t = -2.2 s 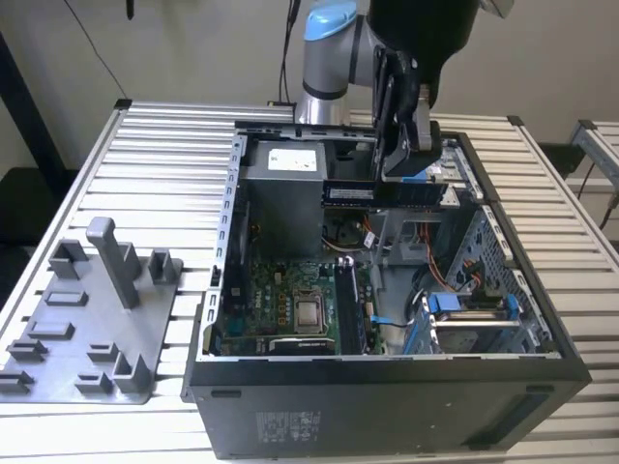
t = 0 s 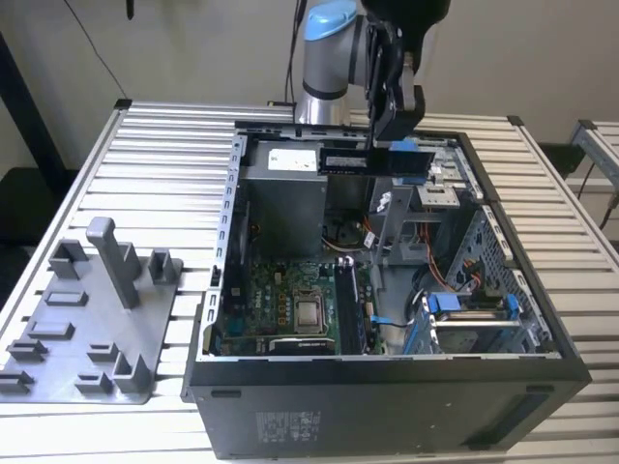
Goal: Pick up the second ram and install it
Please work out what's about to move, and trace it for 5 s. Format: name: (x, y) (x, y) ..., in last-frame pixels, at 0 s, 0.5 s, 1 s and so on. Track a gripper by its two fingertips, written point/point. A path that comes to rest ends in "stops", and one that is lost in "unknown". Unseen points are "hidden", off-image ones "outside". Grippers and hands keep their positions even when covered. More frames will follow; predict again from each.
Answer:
RAM stick: (375, 162) (373, 153) (371, 144) (369, 137) (369, 131) stops
black two-finger gripper: (377, 170)/(376, 164) (374, 160)/(373, 154) (372, 151)/(371, 145) (370, 143)/(369, 139) (369, 138)/(368, 133) stops

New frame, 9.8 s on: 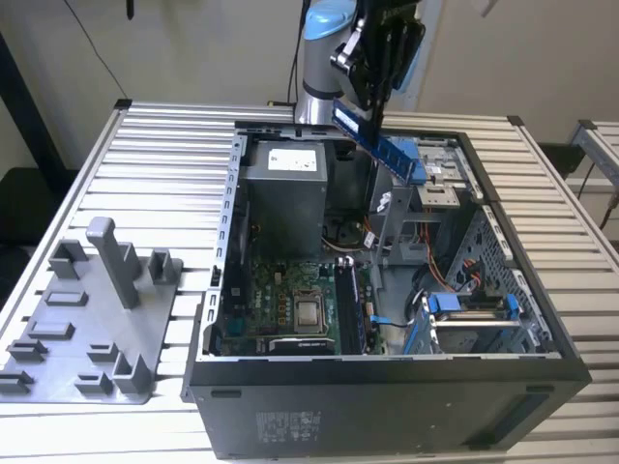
RAM stick: (373, 141) (373, 141) (372, 143) (372, 144) (371, 145) (371, 148) (371, 150) (370, 153) (368, 156) (368, 159) (367, 164)
black two-finger gripper: (368, 145)/(374, 142) (368, 145)/(374, 142) (368, 145)/(374, 143) (368, 145)/(374, 144) (368, 146)/(373, 144) (367, 147)/(373, 146) (367, 149)/(373, 148) (366, 151)/(372, 151) (364, 154)/(371, 153) (363, 157)/(371, 156) (363, 161)/(370, 161)

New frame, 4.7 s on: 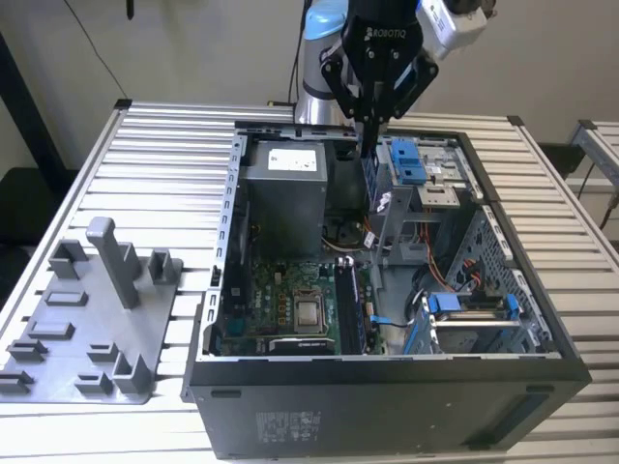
RAM stick: (368, 160) (367, 167) (367, 176) (368, 186) (368, 195) (368, 200) (367, 203) (367, 207) (366, 210) (366, 213) (365, 217)
black two-finger gripper: (363, 158)/(370, 158) (363, 164)/(370, 164) (363, 174)/(370, 174) (364, 184)/(371, 184) (365, 193)/(371, 193) (364, 198)/(371, 198) (364, 201)/(370, 201) (363, 204)/(370, 204) (362, 207)/(369, 207) (362, 210)/(369, 210) (362, 214)/(368, 214)

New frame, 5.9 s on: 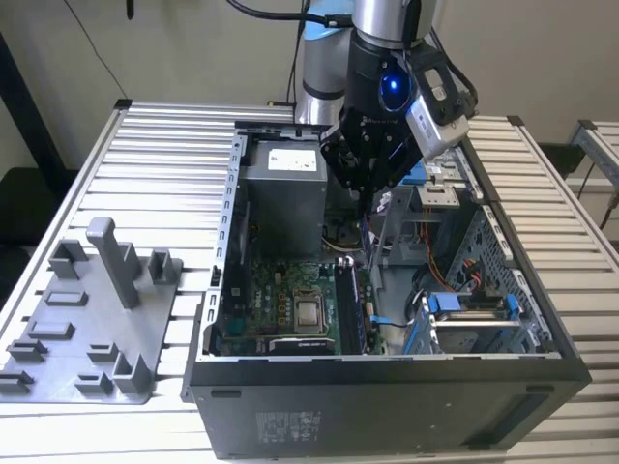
RAM stick: (365, 222) (364, 226) (364, 230) (363, 237) (363, 244) (363, 246) (362, 248) (362, 253) (361, 257) (360, 260) (359, 263)
black two-finger gripper: (361, 219)/(368, 219) (360, 223)/(367, 223) (360, 227)/(367, 227) (359, 234)/(366, 234) (359, 241)/(366, 241) (359, 243)/(366, 243) (359, 246)/(365, 246) (358, 250)/(365, 250) (357, 254)/(363, 254) (356, 257)/(363, 257) (356, 260)/(362, 260)

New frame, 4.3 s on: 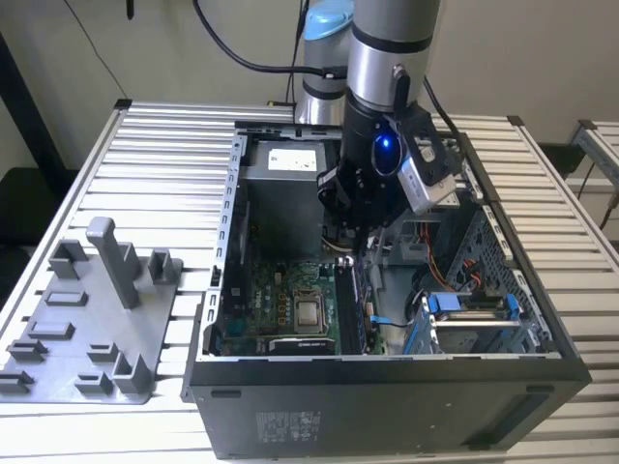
RAM stick: (360, 259) (360, 262) (359, 264) (359, 267) (358, 270) (357, 275) (356, 278) stops
black two-finger gripper: (356, 256)/(363, 256) (356, 259)/(362, 259) (355, 262)/(362, 262) (355, 264)/(362, 264) (355, 268)/(361, 268) (353, 272)/(360, 272) (353, 275)/(359, 275) stops

